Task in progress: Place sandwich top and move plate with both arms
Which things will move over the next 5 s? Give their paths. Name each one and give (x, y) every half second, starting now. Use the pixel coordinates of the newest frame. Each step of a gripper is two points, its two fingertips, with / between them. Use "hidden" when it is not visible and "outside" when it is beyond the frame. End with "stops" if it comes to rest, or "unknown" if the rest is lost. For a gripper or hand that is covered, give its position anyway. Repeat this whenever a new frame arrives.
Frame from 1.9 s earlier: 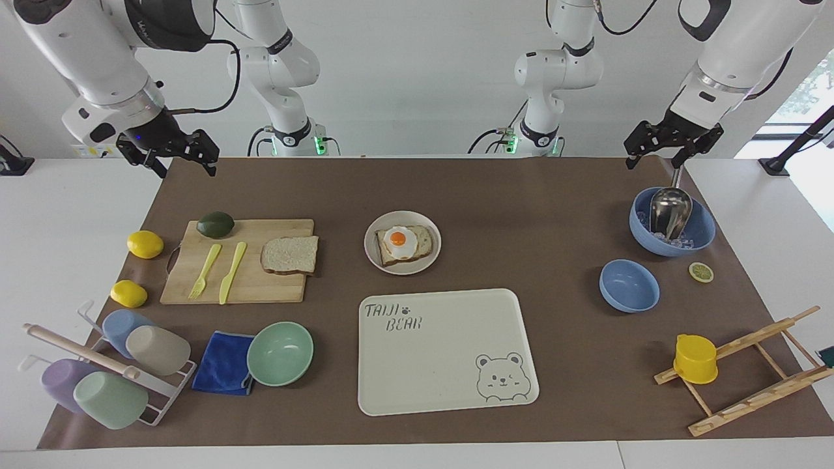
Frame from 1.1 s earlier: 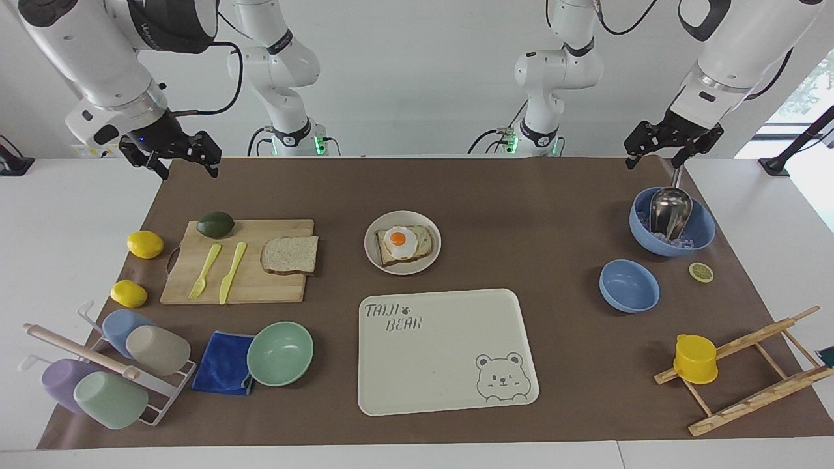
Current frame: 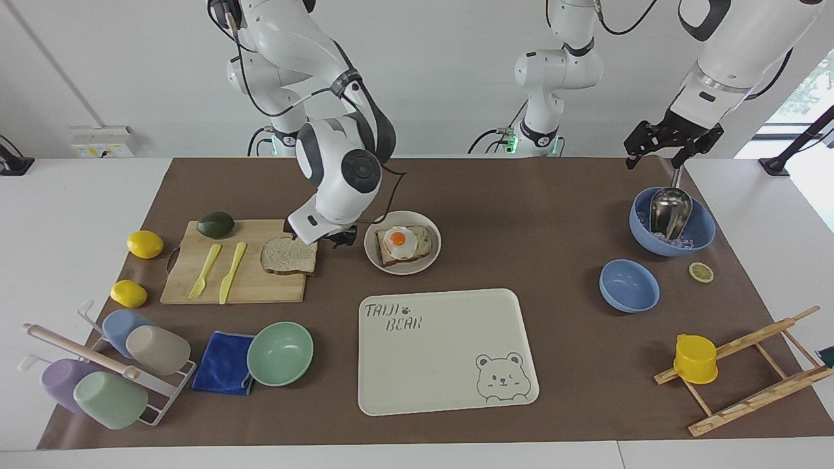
plain bread slice: (289, 254) (289, 254) (288, 255) (290, 254) (295, 251) (327, 228) (363, 229) (377, 233) (386, 235) (392, 237) (394, 239)
robot's right gripper: (294, 237)/(331, 245) (295, 248)/(329, 255) (292, 245)/(325, 251) (293, 248)/(313, 251) (295, 240)/(301, 241) (328, 209)/(332, 210) (371, 216)/(374, 217) (383, 220)/(386, 221) (389, 223)/(393, 224) (402, 225)/(405, 225) (402, 226)/(421, 228)

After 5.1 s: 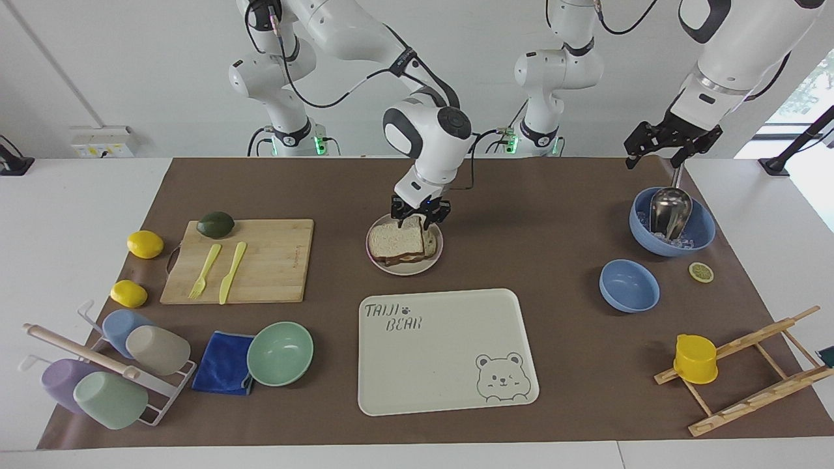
plain bread slice: (395, 240) (395, 240) (395, 240) (395, 240) (395, 240) (395, 240) (396, 243) (402, 249) (418, 252) (443, 293) (450, 340)
round white plate: (404, 242) (404, 242) (404, 242) (404, 242) (404, 242) (404, 242) (404, 246) (409, 251) (425, 252) (448, 293) (455, 339)
bread slice with fried egg: (407, 245) (407, 245) (407, 245) (407, 245) (407, 245) (407, 245) (407, 248) (412, 253) (427, 255) (451, 294) (457, 339)
robot's left gripper: (633, 165)/(674, 164) (622, 173)/(662, 172) (576, 200)/(611, 202) (482, 232)/(515, 236) (435, 248)/(465, 251) (435, 251)/(460, 253) (439, 250)/(443, 250) (441, 249)/(442, 249) (473, 248)/(474, 248) (503, 289)/(504, 289) (494, 332)/(496, 332)
robot's right gripper: (400, 226)/(425, 228) (403, 227)/(434, 229) (301, 214)/(342, 222) (199, 168)/(242, 172) (192, 184)/(233, 188) (192, 187)/(234, 191) (195, 184)/(237, 186) (183, 184)/(225, 186) (182, 185)/(224, 186) (193, 184)/(237, 184) (198, 183)/(244, 182)

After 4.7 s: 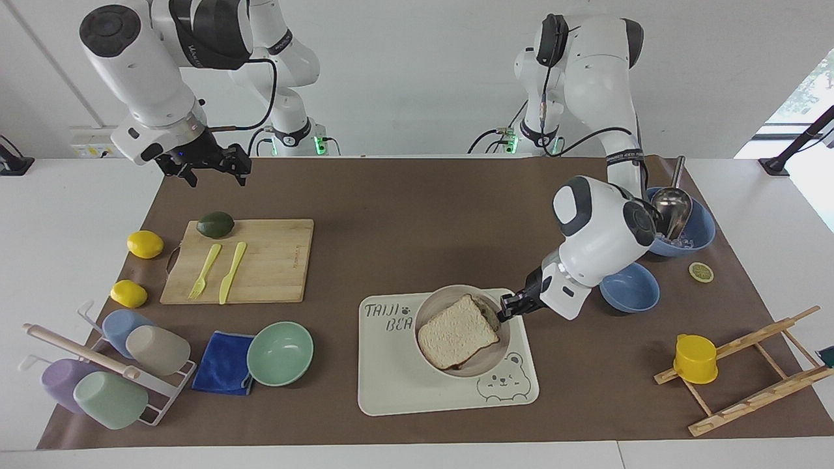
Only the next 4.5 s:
plain bread slice: (457, 332) (443, 347) stops
round white plate: (461, 331) (449, 346) stops
bread slice with fried egg: (464, 332) (452, 346) stops
robot's left gripper: (503, 318)/(504, 317) (485, 333)/(486, 333) (481, 332)/(496, 330) (532, 313)/(562, 307) (602, 259)/(636, 251) (642, 187)/(680, 180) (619, 158)/(659, 155) (624, 166)/(664, 164) (626, 172)/(667, 170) (628, 173)/(668, 171)
robot's right gripper: (196, 183)/(241, 182) (197, 183)/(243, 182) (190, 183)/(235, 182) (180, 175)/(226, 175) stops

